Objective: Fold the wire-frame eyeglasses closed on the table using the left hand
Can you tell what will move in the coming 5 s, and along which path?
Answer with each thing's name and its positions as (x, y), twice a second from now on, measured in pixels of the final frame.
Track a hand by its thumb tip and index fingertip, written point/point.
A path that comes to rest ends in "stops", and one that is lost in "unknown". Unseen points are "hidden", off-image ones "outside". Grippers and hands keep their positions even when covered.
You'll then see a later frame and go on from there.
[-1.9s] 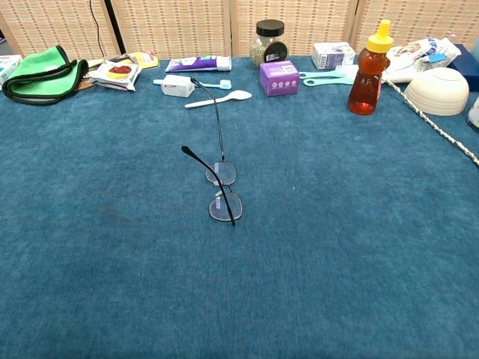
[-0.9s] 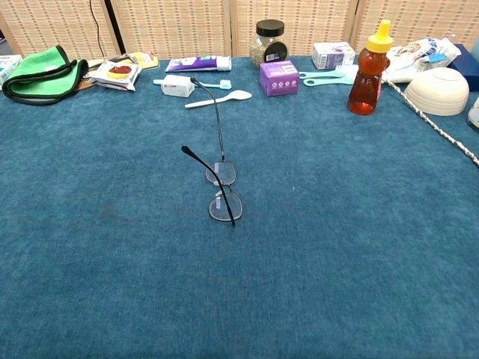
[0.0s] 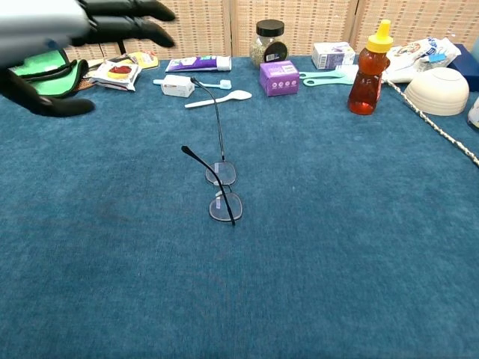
wire-frame eyeglasses: (220, 178) (220, 178) (220, 178) (219, 178) (213, 175) (199, 171) (186, 173) stops
left robot hand: (93, 106)/(174, 44) (136, 144)/(231, 99) (162, 177)/(258, 144) (165, 189)/(246, 163) (146, 194)/(213, 170) (91, 198)/(152, 168) (46, 209)/(107, 173) (55, 209)/(128, 163) (90, 208)/(172, 156) (127, 209)/(207, 165) (147, 212)/(224, 171)

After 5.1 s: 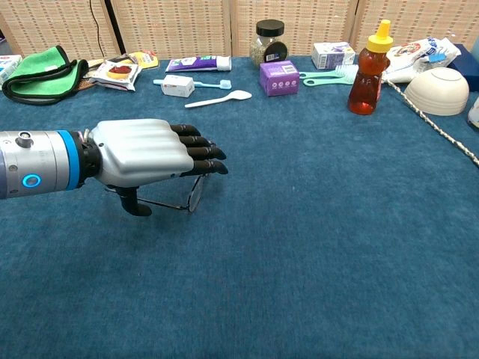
wire-frame eyeglasses: (184, 175) (172, 174) (154, 180) (139, 188) (133, 189) (135, 190) (141, 194) stops
left robot hand: (150, 212)/(227, 172) (147, 207)/(196, 181) (141, 209)/(171, 188) (142, 207)/(153, 189) (140, 207)/(140, 191) (138, 207)/(147, 189) (128, 209)/(170, 176) (106, 202)/(175, 142) (76, 160)/(139, 103) (75, 172)/(137, 121) (75, 194)/(144, 141)

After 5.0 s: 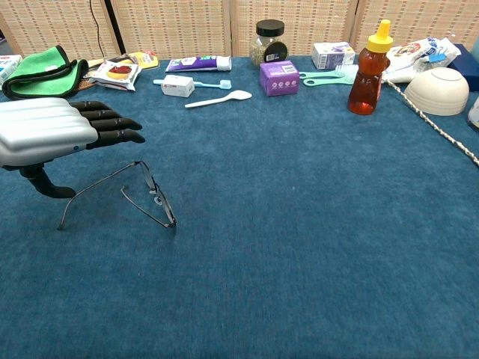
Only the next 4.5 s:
wire-frame eyeglasses: (142, 196) (145, 199) (150, 200) (161, 198) (174, 194) stops
left robot hand: (75, 194)/(144, 141) (98, 209)/(171, 154) (117, 219)/(191, 164) (136, 216)/(207, 157) (152, 206)/(218, 141) (177, 212)/(224, 129) (180, 196)/(216, 120) (180, 215)/(216, 142) (180, 214)/(215, 144) (125, 191)/(170, 107)

